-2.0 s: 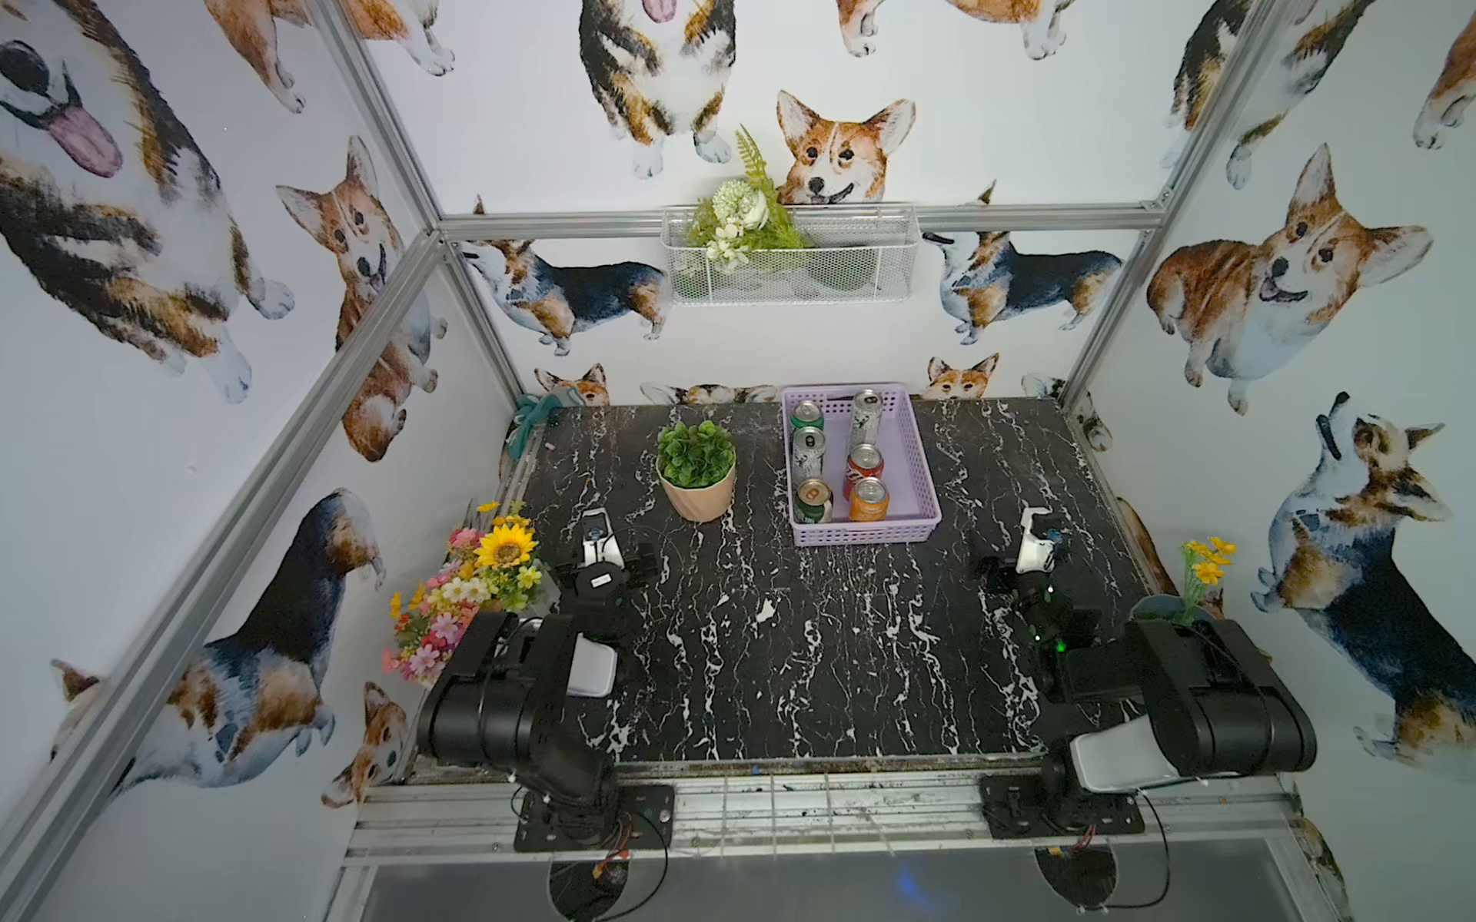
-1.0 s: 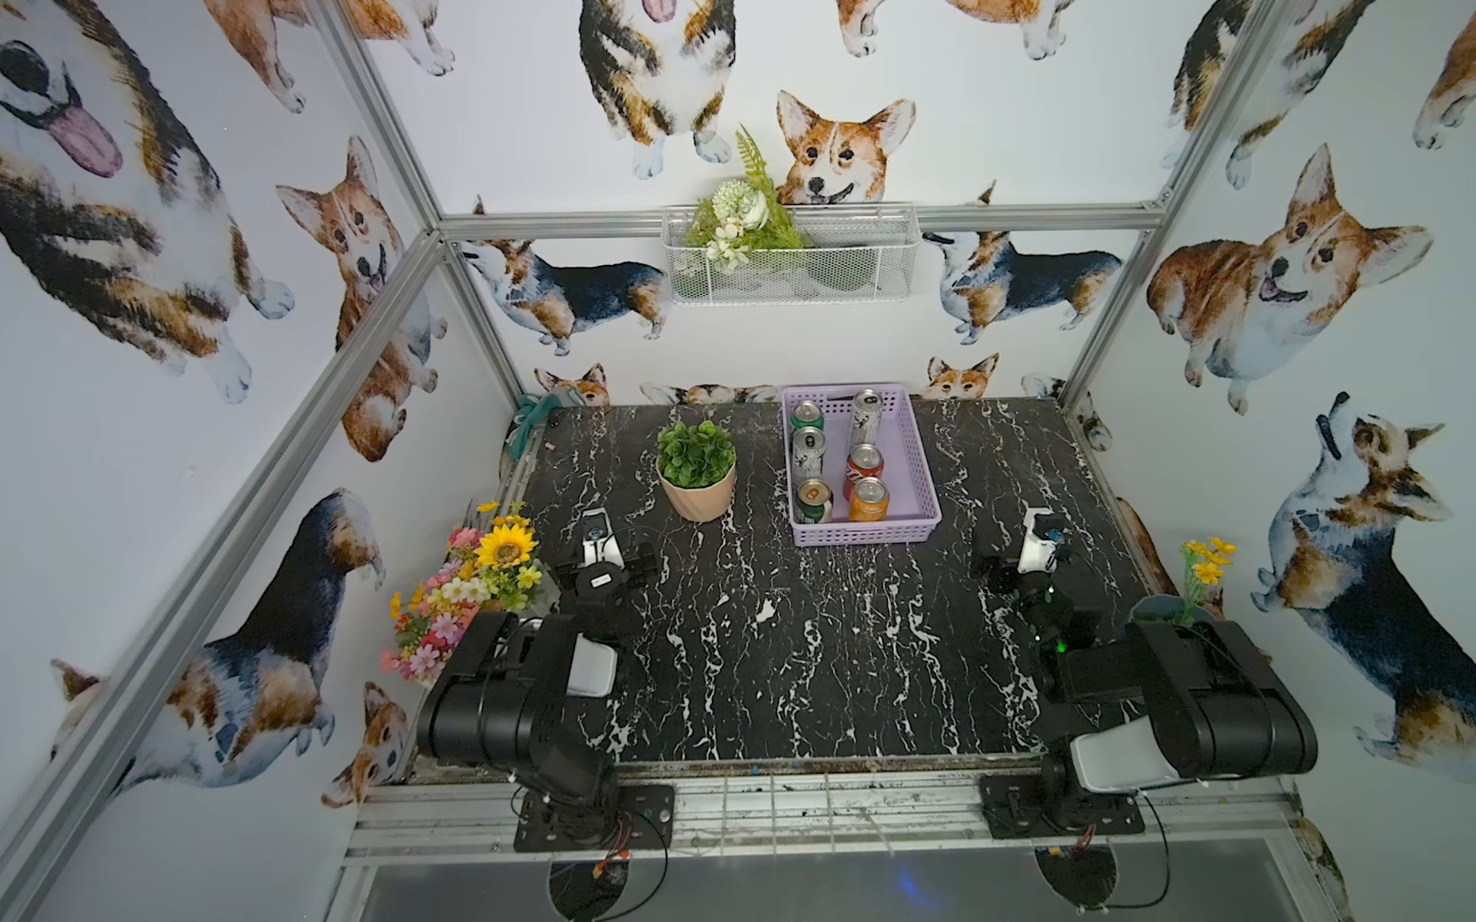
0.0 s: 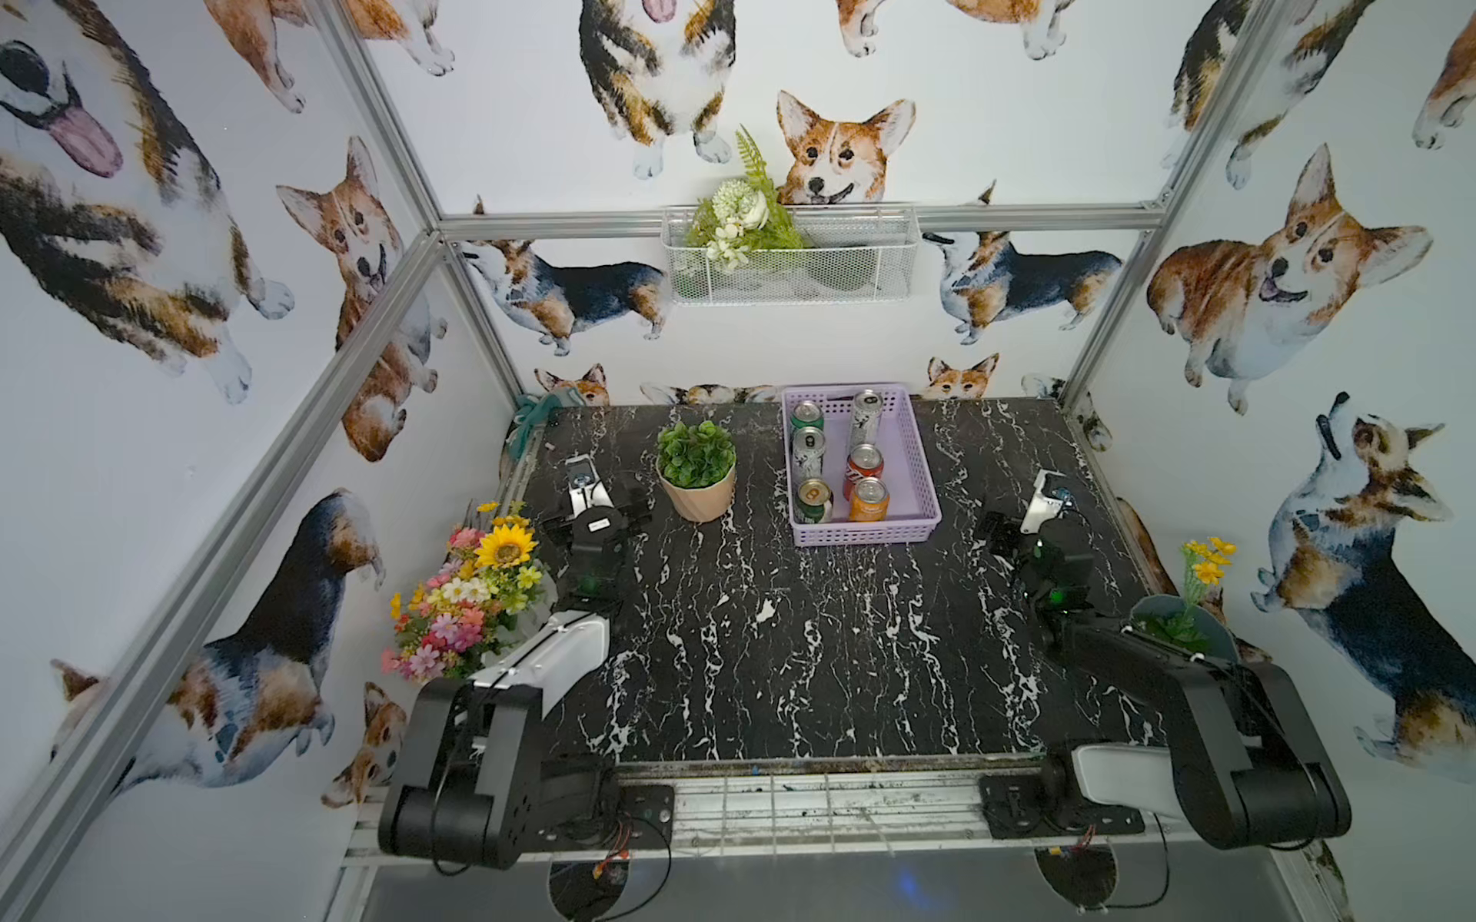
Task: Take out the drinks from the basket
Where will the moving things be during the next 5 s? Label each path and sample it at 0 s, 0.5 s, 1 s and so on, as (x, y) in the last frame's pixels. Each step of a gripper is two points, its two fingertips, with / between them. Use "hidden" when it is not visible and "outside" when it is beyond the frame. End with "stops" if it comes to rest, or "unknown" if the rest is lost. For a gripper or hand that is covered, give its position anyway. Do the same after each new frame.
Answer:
orange can: (867, 502) (867, 502) (867, 502) (867, 502) (867, 502) (867, 502) (867, 502) (870, 500) (865, 475) (763, 535) (754, 560)
robot's left gripper: (561, 496)/(620, 476) (543, 510)/(582, 465) (628, 462)/(670, 431) (687, 470)/(740, 457) (683, 500)/(736, 488) (680, 502)/(735, 492) (681, 504)/(737, 495) (682, 504)/(737, 496) (680, 504)/(736, 496) (640, 498)/(699, 483) (626, 507)/(687, 489)
robot's right gripper: (985, 494)/(1042, 504) (1039, 506)/(1084, 547) (970, 475)/(1017, 501) (872, 466)/(918, 472) (852, 472)/(899, 475) (846, 490)/(889, 492) (848, 492)/(884, 492) (854, 492)/(883, 491) (858, 449)/(890, 446) (743, 526)/(770, 507) (729, 554)/(755, 535)

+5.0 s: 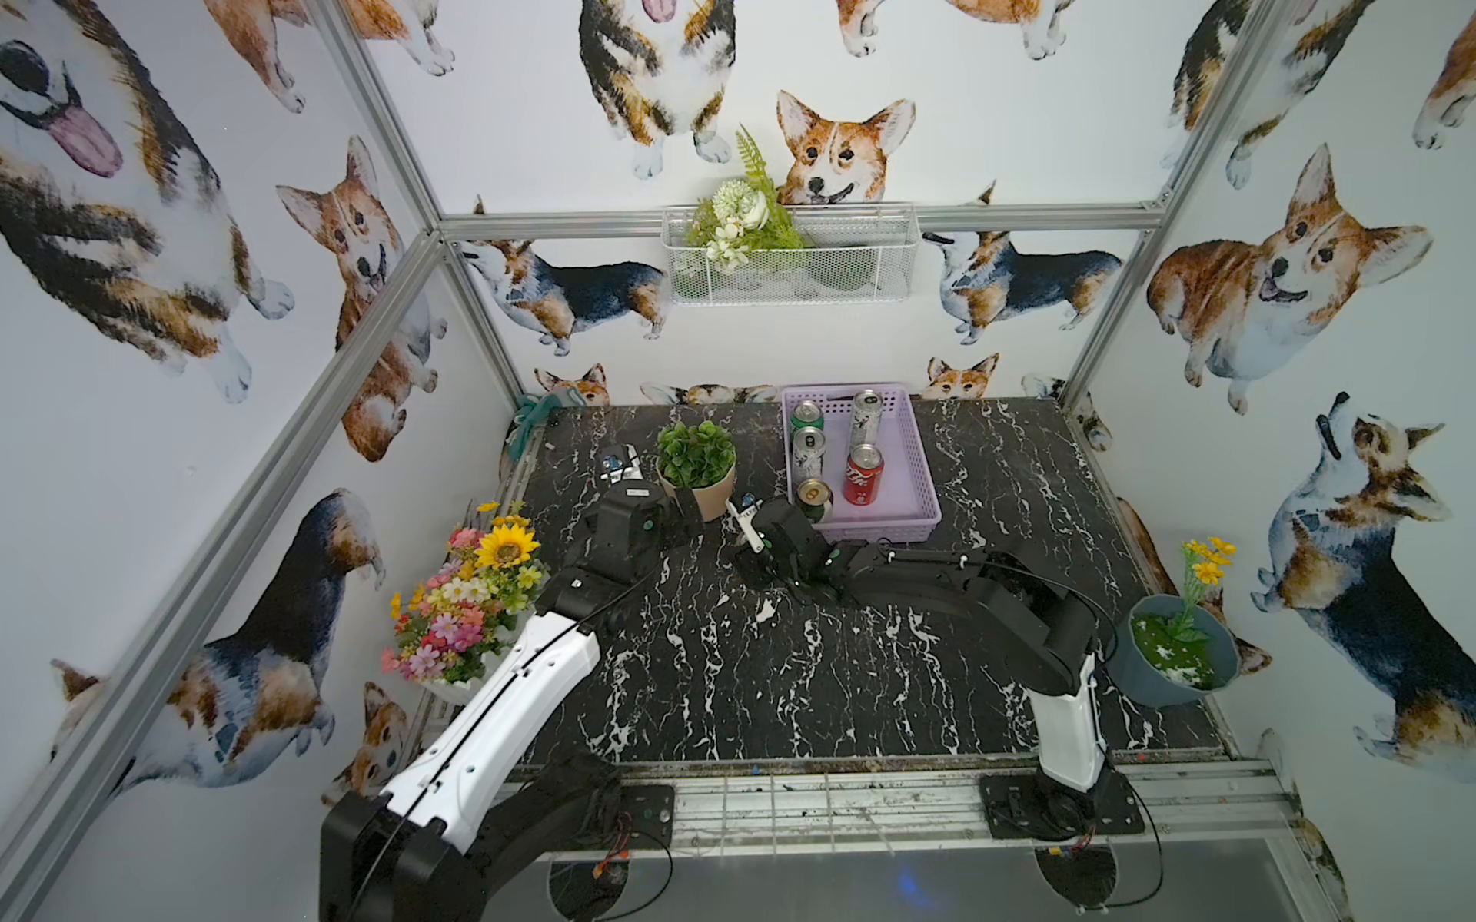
red can: (863, 475) (863, 475) hidden (863, 475) (863, 475) (863, 475) (861, 478) (855, 481) (833, 572) (816, 578) (814, 576)
robot's left gripper: (626, 507)/(687, 489) (630, 508)/(690, 491) (667, 503)/(724, 491) (701, 495)/(756, 488) (697, 506)/(752, 500) stops
robot's right gripper: (729, 554)/(755, 535) (717, 560)/(761, 529) (798, 476)/(853, 462) (846, 460)/(894, 461) (843, 465)/(890, 466) (845, 464)/(881, 464) (852, 459)/(878, 458) (855, 449)/(886, 446) (821, 580)/(848, 564) (797, 575)/(825, 559) (786, 572)/(829, 550)

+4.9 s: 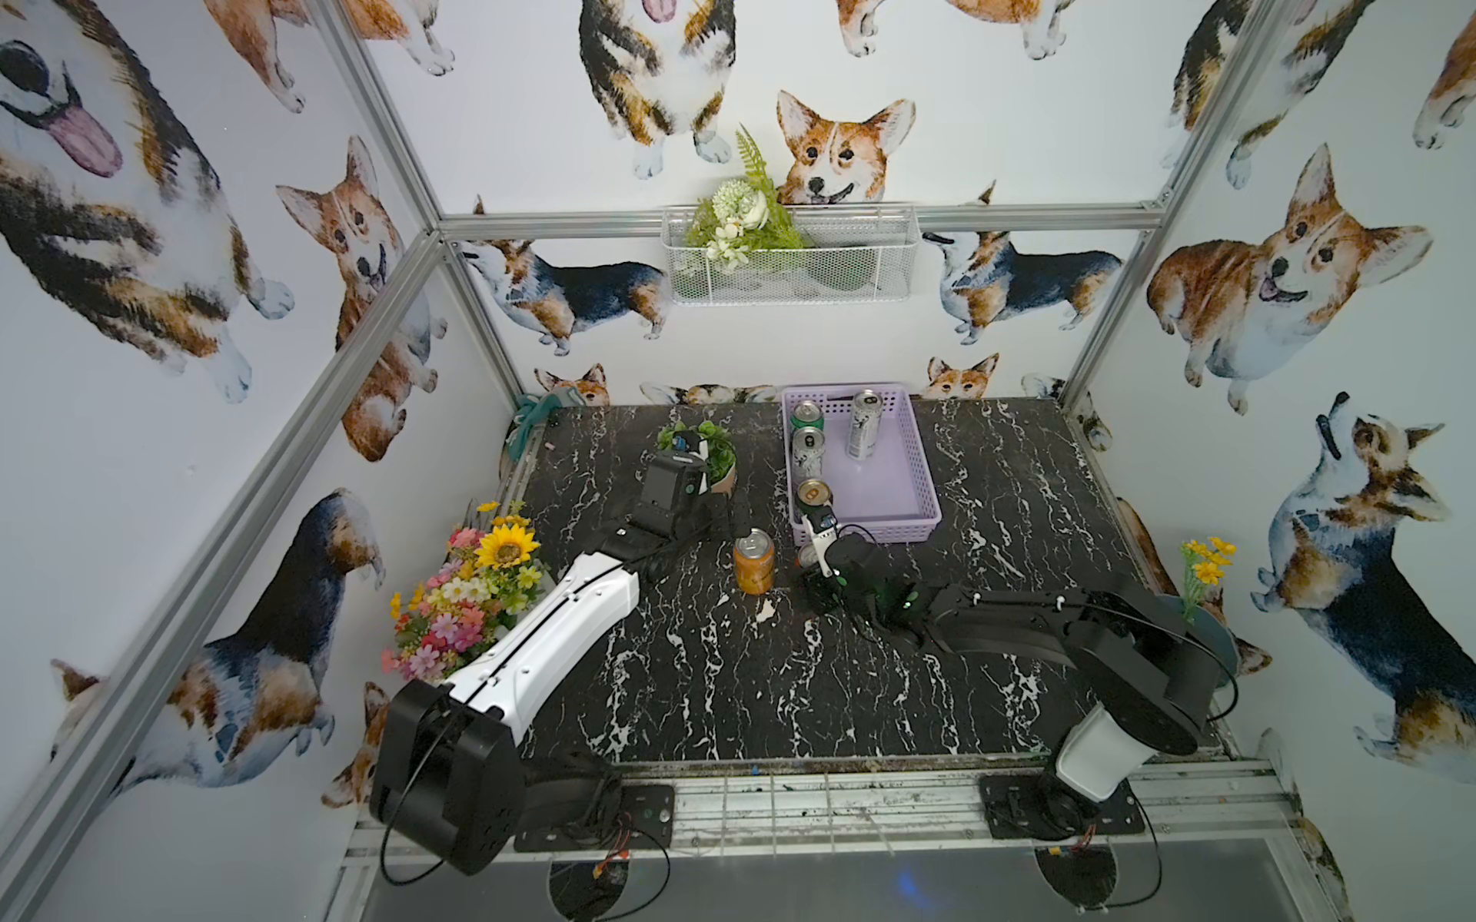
tall silver can: (809, 459) (809, 459) (809, 459) hidden hidden hidden hidden (856, 516) (871, 550) (878, 562) (879, 562)
robot's left gripper: (692, 504)/(748, 500) (694, 504)/(750, 500) (725, 484)/(780, 482) (789, 448)/(841, 452) (786, 445)/(835, 450) (795, 446)/(828, 449) (797, 441)/(827, 444) (835, 466)/(869, 475) (862, 531)/(894, 544) (874, 537)/(905, 552) (865, 528)/(919, 553)
robot's right gripper: (787, 573)/(828, 552) (788, 557)/(838, 534) (854, 501)/(908, 498) (888, 496)/(942, 499) (894, 497)/(949, 501) (896, 497)/(951, 501) (901, 496)/(957, 501) (952, 476)/(1009, 494) (979, 477)/(1035, 502) stops

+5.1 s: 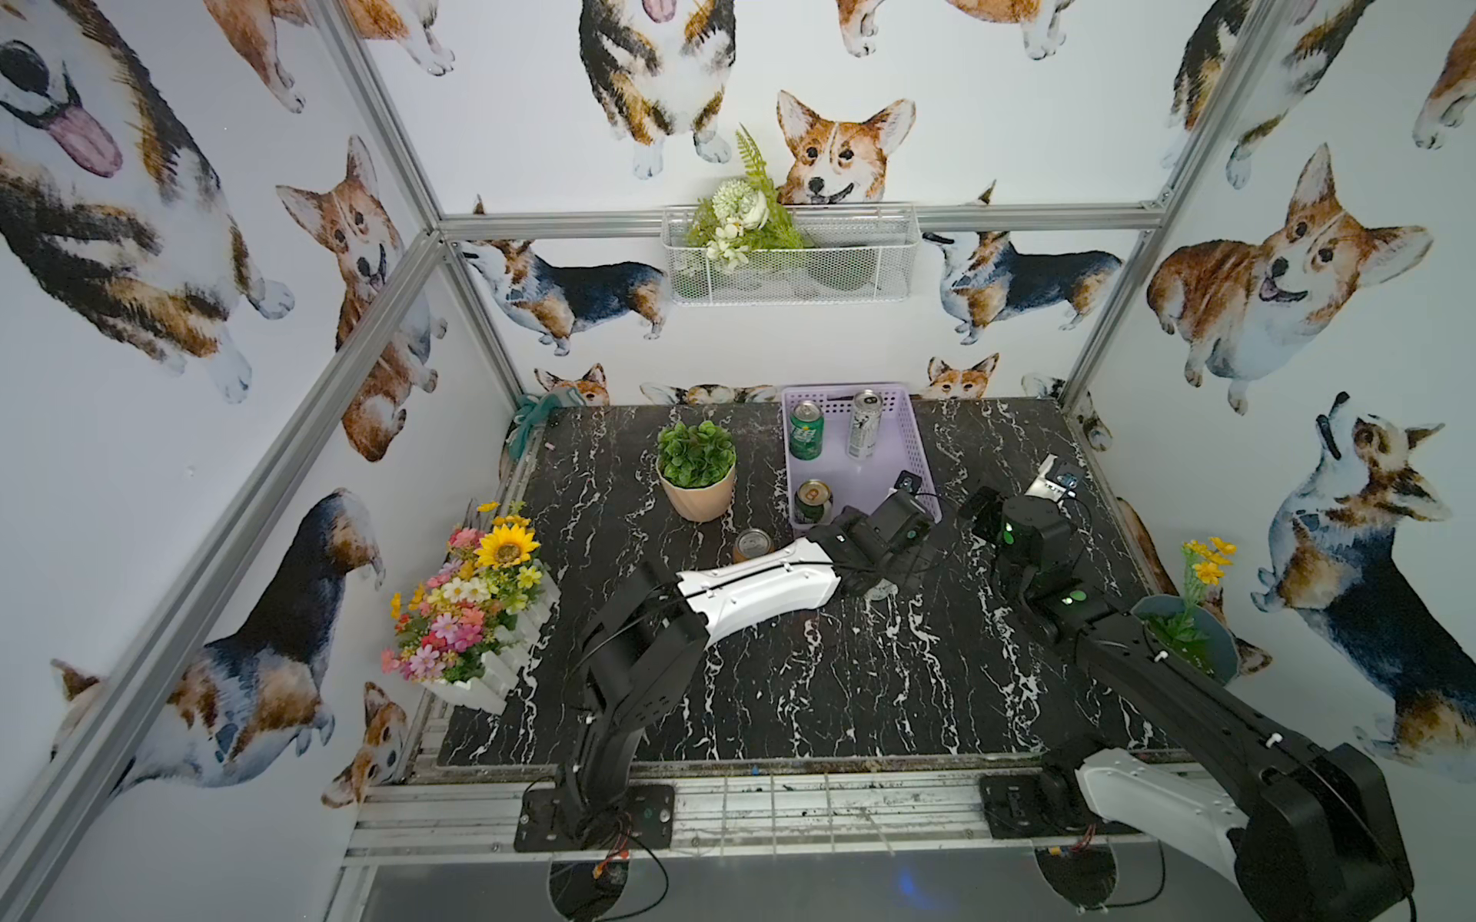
tall silver can: (865, 424) (865, 424) (865, 424) (865, 424) (865, 424) (865, 424) (864, 425) (861, 429) (860, 412) (931, 430) (949, 541)
robot's left gripper: (864, 525)/(919, 550) (817, 430)/(873, 439) (820, 427)/(871, 436) (829, 426)/(878, 432) (794, 439)/(850, 442) (740, 470)/(800, 464) (727, 486)/(787, 481) (724, 486)/(785, 482) (721, 491)/(782, 487) (708, 493)/(770, 488) (701, 498)/(762, 493)
robot's right gripper: (981, 477)/(1037, 503) (977, 480)/(1033, 505) (964, 482)/(1019, 503) (957, 481)/(1012, 503) (898, 434)/(948, 448) (861, 409)/(907, 416) (846, 403)/(887, 405) (855, 410)/(871, 409) (854, 398)/(874, 395) (919, 409)/(947, 410) (951, 523)/(979, 526)

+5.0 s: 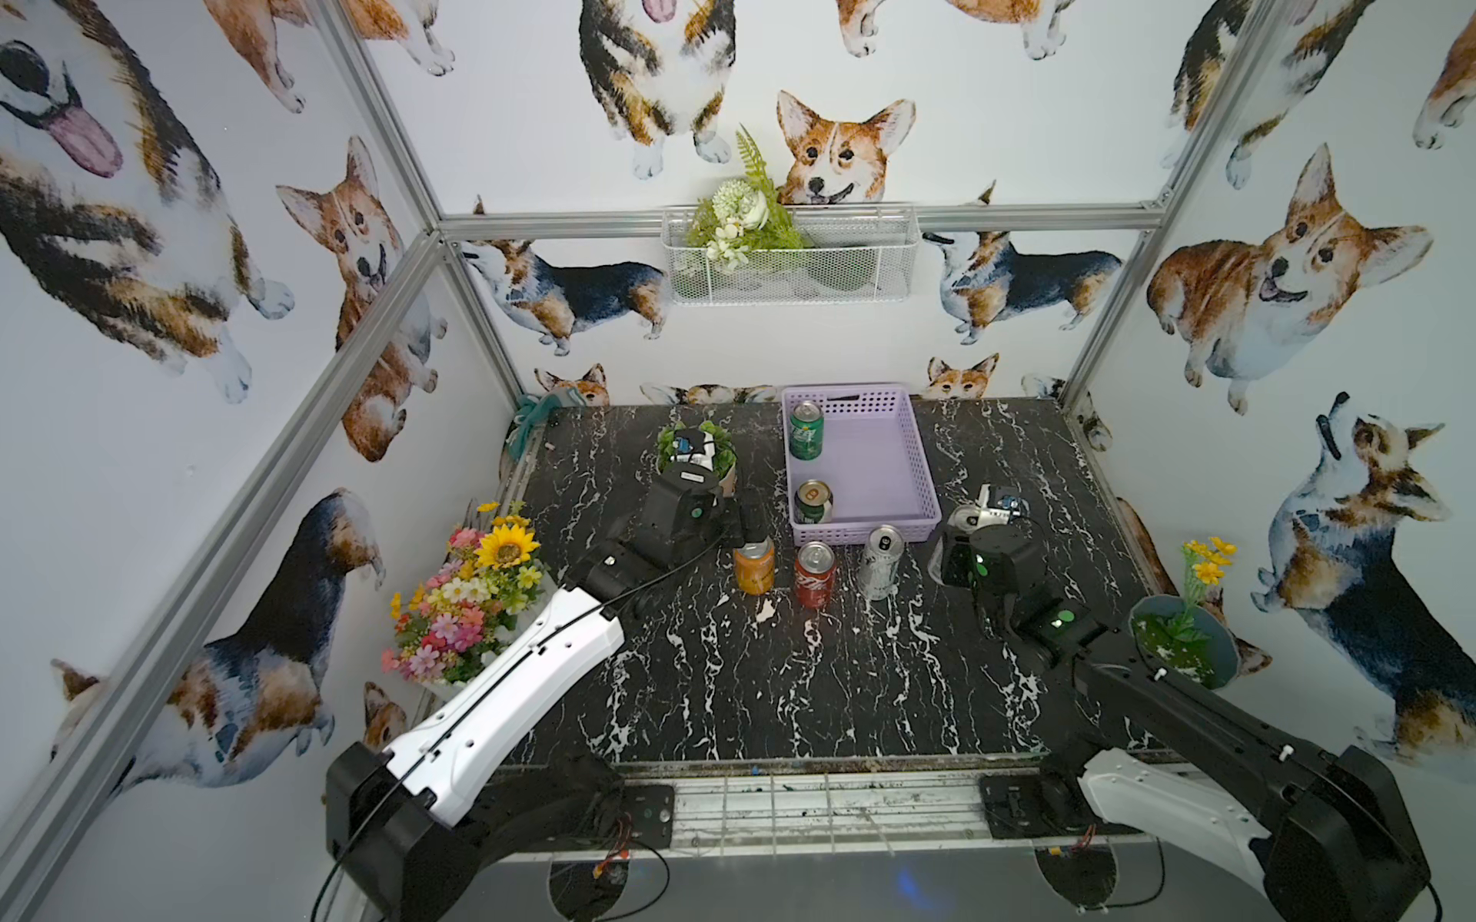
gold-topped green and white can: (812, 505) (812, 505) (812, 505) (812, 505) (812, 505) (812, 505) (812, 505) (812, 505) (796, 511) (790, 615) (783, 644)
robot's left gripper: (700, 498)/(761, 493) (699, 499)/(760, 494) (699, 501)/(760, 496) (695, 502)/(757, 496) (677, 507)/(739, 499) (675, 507)/(736, 498) (674, 506)/(735, 497) (673, 506)/(734, 497) (666, 504)/(728, 494) (654, 499)/(716, 488) (650, 502)/(712, 491)
robot's right gripper: (947, 529)/(975, 532) (930, 547)/(957, 549) (917, 539)/(965, 544) (890, 470)/(948, 475) (796, 489)/(845, 480) (793, 497)/(835, 486) (799, 504)/(832, 496) (802, 500)/(833, 492) (790, 484)/(823, 468) (781, 644)/(804, 611) (769, 655)/(791, 622)

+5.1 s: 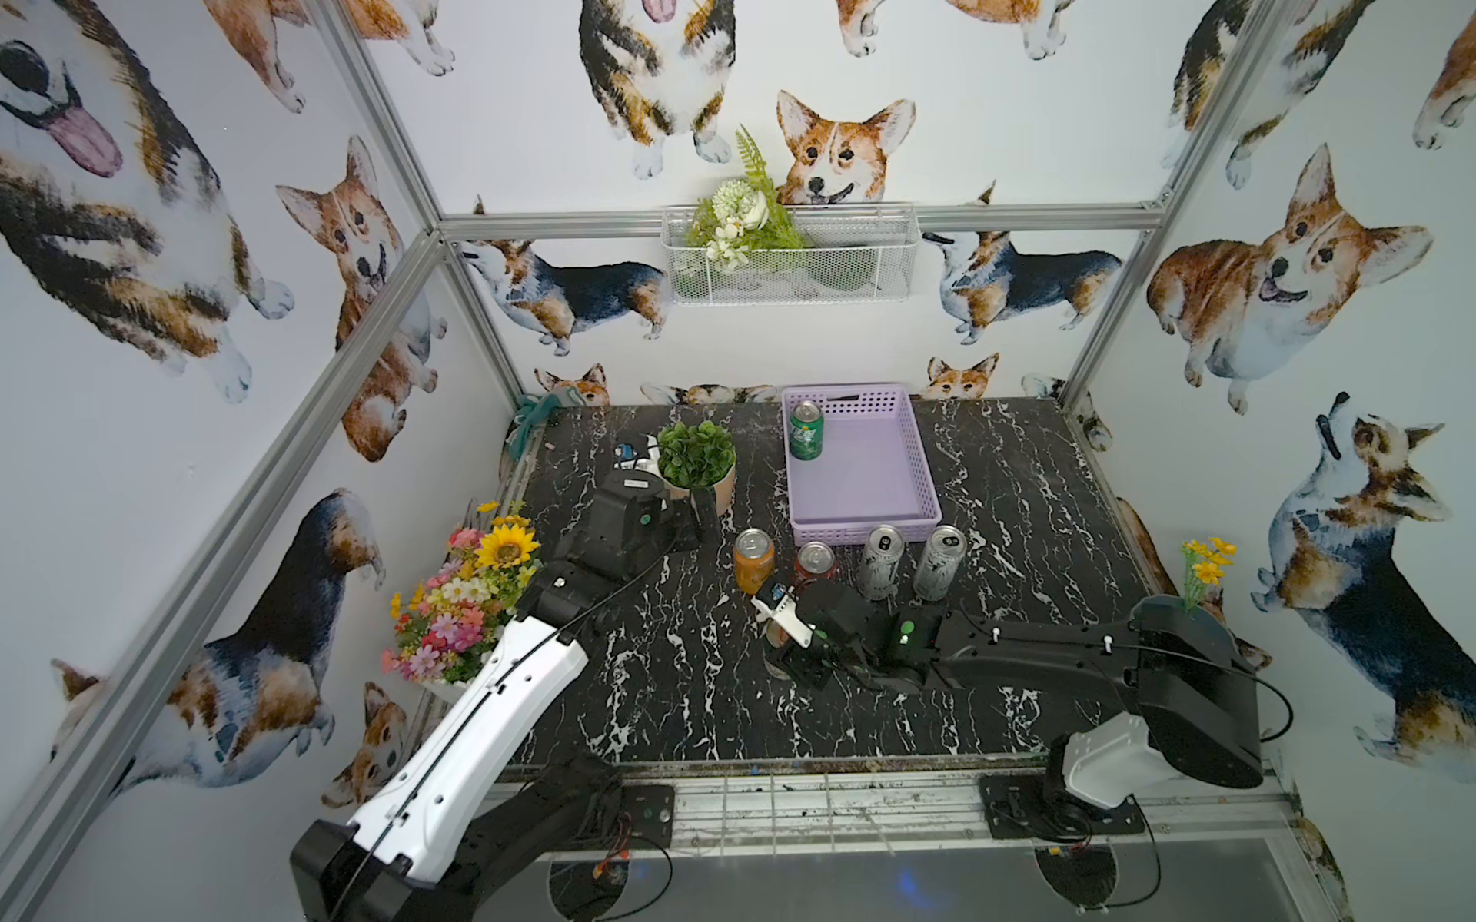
green soda can: (805, 431) (805, 431) (805, 431) (805, 431) (805, 431) (805, 431) (806, 431) (807, 427) (814, 438) (844, 485) (870, 521)
robot's right gripper: (770, 657)/(791, 623) (762, 662)/(796, 612) (756, 627)/(796, 577) (796, 445)/(846, 435) (791, 418)/(836, 415) (784, 410)/(820, 409) (789, 419)/(821, 418) (795, 417)/(819, 416) (798, 411)/(824, 408) (856, 408)/(889, 397) (861, 570)/(889, 554)

